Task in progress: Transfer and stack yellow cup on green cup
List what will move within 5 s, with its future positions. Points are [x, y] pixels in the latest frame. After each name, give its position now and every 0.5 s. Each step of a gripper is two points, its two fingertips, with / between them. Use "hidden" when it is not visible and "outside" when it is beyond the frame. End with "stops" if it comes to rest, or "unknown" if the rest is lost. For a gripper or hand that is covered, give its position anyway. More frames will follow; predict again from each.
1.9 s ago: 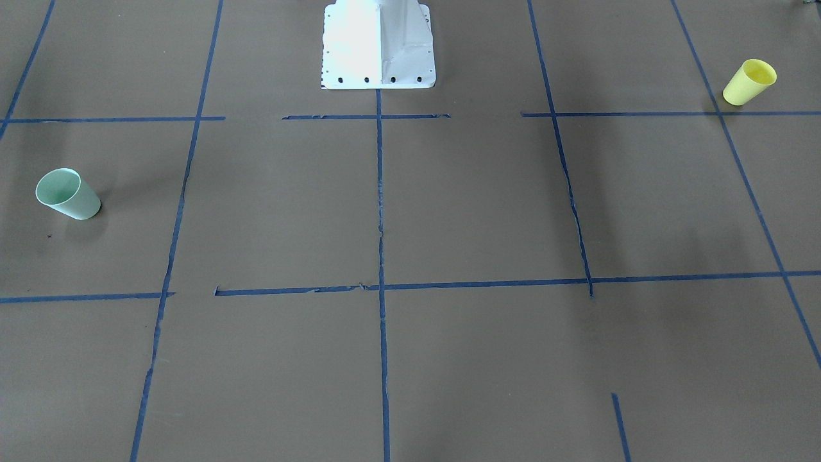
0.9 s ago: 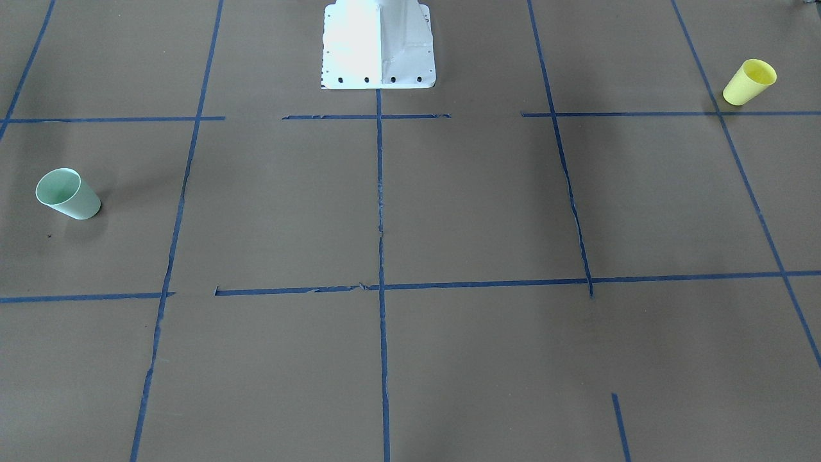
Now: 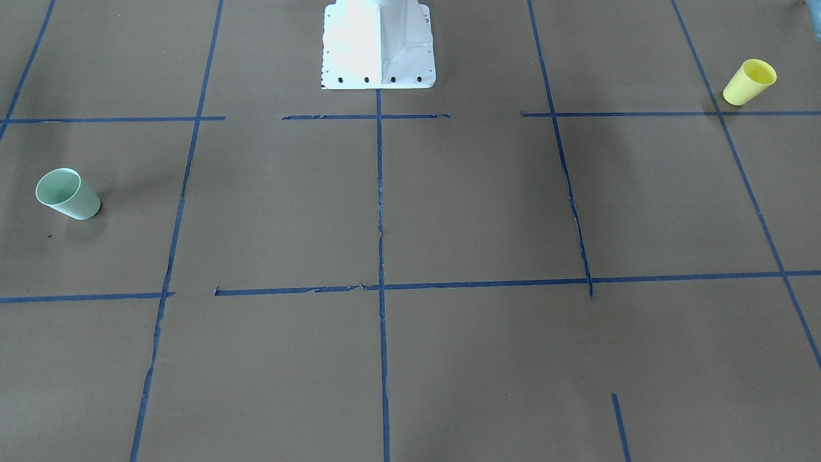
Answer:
robot's left gripper: outside [807, 169]/[758, 183] [760, 144]/[727, 171] [752, 105]/[739, 140] [741, 74]/[745, 108] [728, 67]/[743, 96] [728, 73]/[746, 98] [728, 78]/[746, 102] [720, 72]/[737, 96] [725, 69]/[743, 93] [734, 69]/[750, 94]

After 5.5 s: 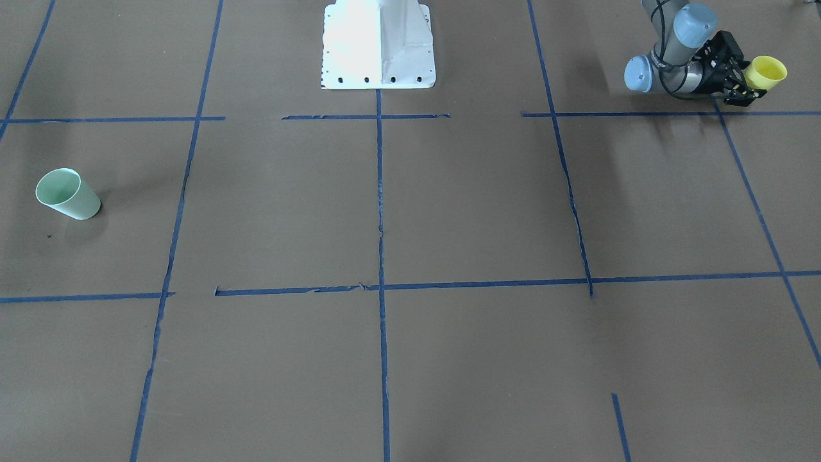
yellow cup: [761, 76] [768, 74] [775, 72] [789, 72] [820, 76] hidden hidden hidden hidden hidden [617, 278]
robot's left gripper: [748, 67]/[763, 94] [754, 67]/[770, 94] [763, 70]/[778, 95] [788, 65]/[799, 85] outside outside outside outside outside outside [644, 315]/[586, 310]

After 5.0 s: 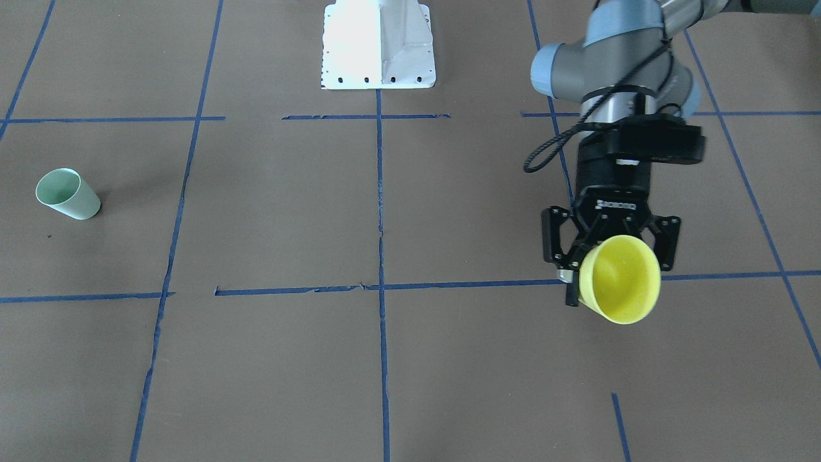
yellow cup: [618, 278] [530, 263] [441, 247] [416, 236] [400, 227] stops
robot's left gripper: [646, 316]/[588, 310] [521, 296]/[472, 297] [460, 276]/[415, 277] [431, 263]/[388, 264] [420, 254]/[378, 255] [418, 254]/[376, 255] [418, 254]/[377, 254] [419, 253]/[377, 254] [419, 253]/[377, 254] [420, 253]/[378, 254] [429, 248]/[372, 250]
robot's right gripper: outside [73, 220]/[12, 235] [168, 234]/[104, 244] [267, 245]/[196, 250] [363, 244]/[290, 248] [392, 234]/[325, 239] [392, 231]/[336, 237] [391, 230]/[346, 235] [388, 229]/[356, 233] [375, 236]/[374, 236] [372, 239]/[370, 240]

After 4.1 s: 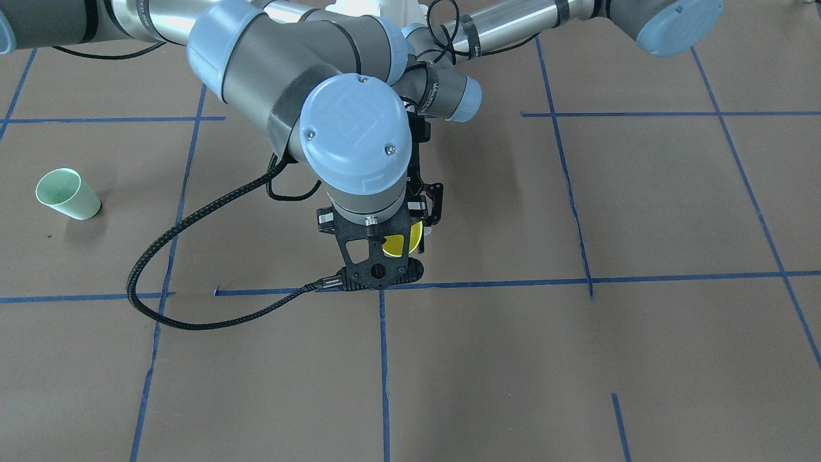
yellow cup: [400, 227] [400, 231] [399, 235] [370, 249] [338, 264] [277, 261] [188, 242] [129, 216] [78, 189] [43, 172] [35, 172]
robot's left gripper: [419, 253]/[377, 254] [421, 252]/[377, 253] [430, 248]/[373, 250] [432, 249]/[375, 251] [443, 258]/[385, 260] [517, 313]/[454, 313] [616, 355]/[549, 347] [685, 342]/[618, 332] [728, 267]/[664, 267] [740, 227]/[681, 228] [740, 223]/[682, 224]
robot's right gripper: [385, 231]/[362, 234] [374, 237]/[372, 237] [371, 240]/[369, 241] [369, 245]/[367, 245] [324, 267]/[322, 267] [242, 278]/[240, 278] [151, 252]/[149, 252] [73, 220]/[71, 220] [37, 185]/[35, 185] [5, 170]/[4, 170] outside

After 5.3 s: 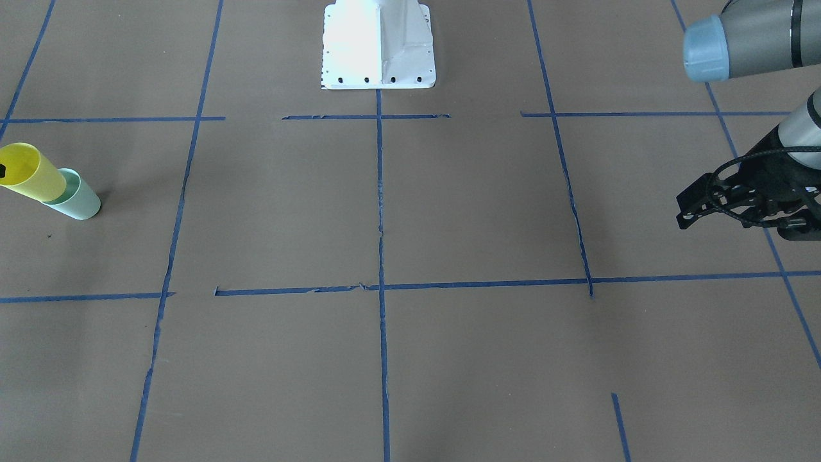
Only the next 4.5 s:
yellow cup: [29, 172] [39, 175] [54, 184] [62, 190] stops
robot's left gripper: [740, 223]/[682, 224] [740, 223]/[681, 223] [739, 223]/[681, 223] [742, 224]/[683, 222] [804, 227]/[741, 218] outside outside outside outside outside
robot's right gripper: [1, 173]/outside [12, 174]/[10, 174] [23, 178]/[6, 181] [25, 174]/outside outside outside outside stops

